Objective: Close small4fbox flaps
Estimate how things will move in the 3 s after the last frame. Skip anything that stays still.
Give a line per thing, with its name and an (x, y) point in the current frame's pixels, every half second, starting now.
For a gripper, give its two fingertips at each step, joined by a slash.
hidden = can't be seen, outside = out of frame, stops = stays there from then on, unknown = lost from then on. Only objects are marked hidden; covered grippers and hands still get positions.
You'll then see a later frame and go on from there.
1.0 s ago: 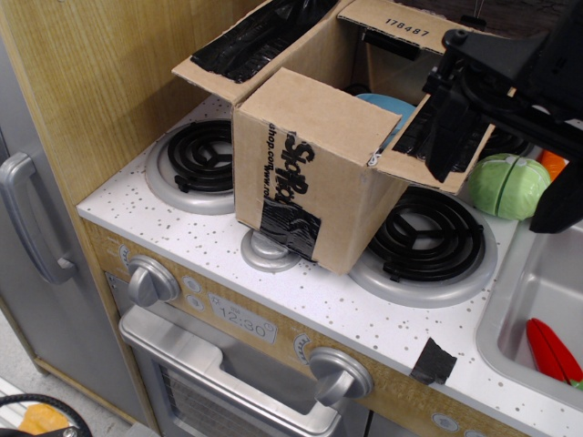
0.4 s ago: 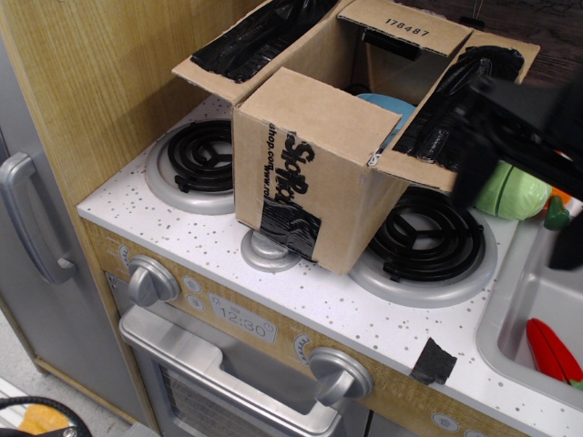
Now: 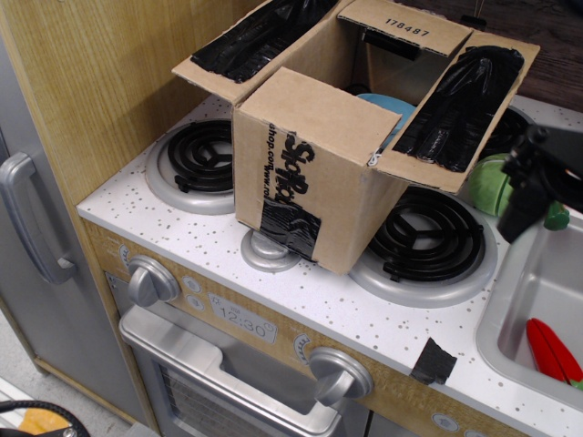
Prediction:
cardboard box with taped flaps: (343, 127) (342, 127) (342, 127) (336, 124) (332, 126) stops
black robot gripper: (507, 242)/(581, 296) (501, 242)/(576, 285) (475, 221)/(541, 265) (450, 171)/(507, 223) (408, 114)/(456, 169) (373, 79)/(418, 134) (352, 92)/(400, 139)

